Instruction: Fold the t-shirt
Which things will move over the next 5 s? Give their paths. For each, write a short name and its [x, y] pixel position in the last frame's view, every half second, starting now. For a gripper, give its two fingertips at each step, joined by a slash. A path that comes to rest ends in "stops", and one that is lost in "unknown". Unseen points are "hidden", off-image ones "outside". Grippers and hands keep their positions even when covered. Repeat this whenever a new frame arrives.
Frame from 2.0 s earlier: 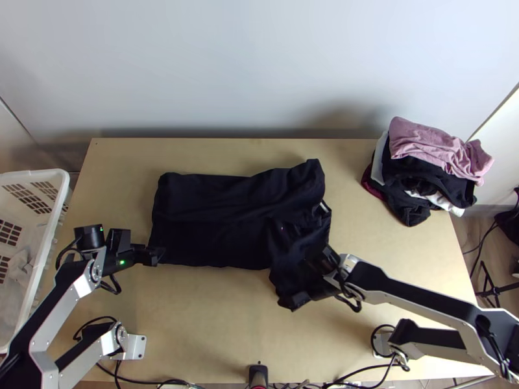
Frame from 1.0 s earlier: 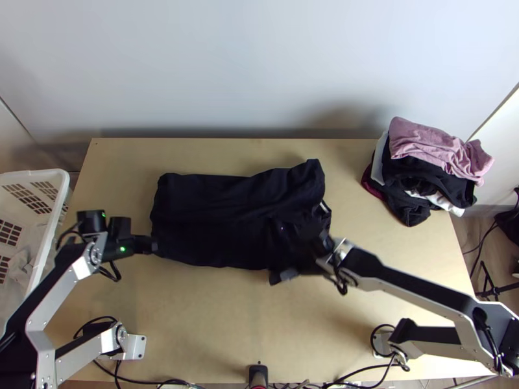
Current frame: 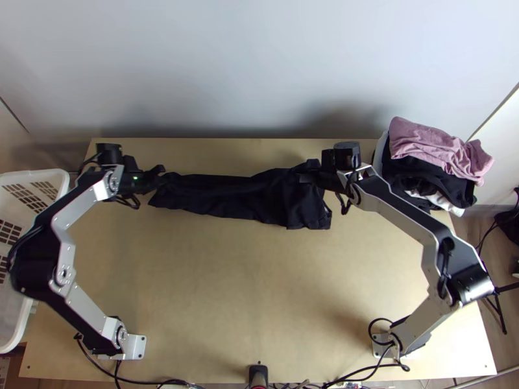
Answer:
dark navy t-shirt: [250, 197] [248, 197] [247, 197] [247, 197] [245, 198] [230, 204] [216, 209] [221, 209] [237, 205] [240, 206] [244, 206]
robot's left gripper: [165, 184]/[165, 184] [160, 195]/[172, 186] [150, 198]/[168, 187] [143, 205]/[162, 198] [162, 200]/[176, 193] [150, 203]/[151, 202] [112, 225]/[113, 224] [173, 196]/[174, 195] [250, 195]/[251, 195] [263, 207]/[284, 210] [228, 177]/[253, 178]
robot's right gripper: [301, 172]/[301, 172] [298, 182]/[312, 183] [308, 183]/[332, 185] [305, 187]/[331, 186] [310, 194]/[337, 191] [312, 194]/[339, 191] [311, 195]/[337, 191] [312, 200]/[338, 196] [319, 211]/[345, 207] [325, 215]/[351, 213] [319, 225]/[344, 222]

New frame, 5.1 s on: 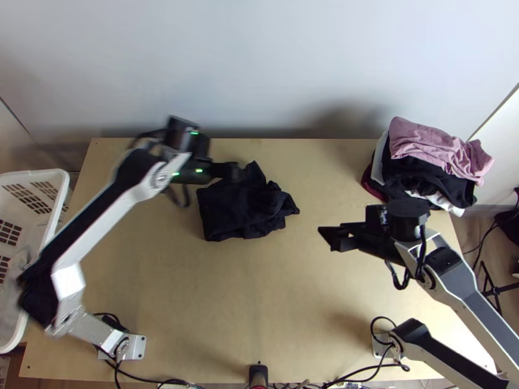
dark navy t-shirt: [245, 207] [245, 207] [245, 207] [243, 206] [242, 202] [249, 190] [320, 125] [404, 80] [444, 108] [437, 136] [437, 146]
robot's left gripper: [220, 176]/[245, 177] [160, 193]/[186, 194] [125, 207]/[152, 203] [105, 213]/[133, 205] [94, 214]/[122, 206] [89, 216]/[118, 208] [96, 221]/[123, 213] [103, 225]/[130, 217] [110, 233]/[136, 226] [111, 238]/[137, 231] [109, 240]/[136, 234]
robot's right gripper: [316, 229]/[340, 225] [293, 245]/[315, 244] [272, 233]/[292, 237] [262, 215]/[280, 224] [250, 211]/[260, 215] [257, 188]/[260, 189] [321, 114]/[324, 115] [413, 57]/[416, 59] [456, 94]/[459, 96] [442, 149]/[445, 150] [430, 168]/[451, 176]

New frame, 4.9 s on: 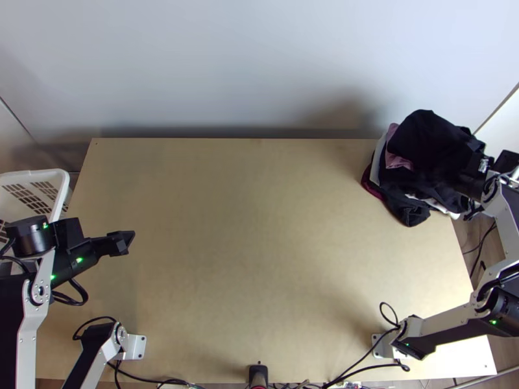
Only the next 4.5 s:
robot's left gripper: [109, 240]/[136, 234] [110, 242]/[136, 237] [110, 246]/[137, 243] [105, 227]/[133, 225] [102, 220]/[132, 221] [113, 230]/[141, 232] [124, 240]/[151, 243] [120, 242]/[147, 242] stops
robot's right gripper: [431, 169]/[446, 175] [436, 166]/[463, 175] [400, 202]/[430, 205] [392, 213]/[424, 211] [374, 219]/[404, 215] [353, 234]/[383, 228] [356, 246]/[385, 243] [381, 238]/[409, 242] [386, 237]/[415, 242] [387, 237]/[416, 242]

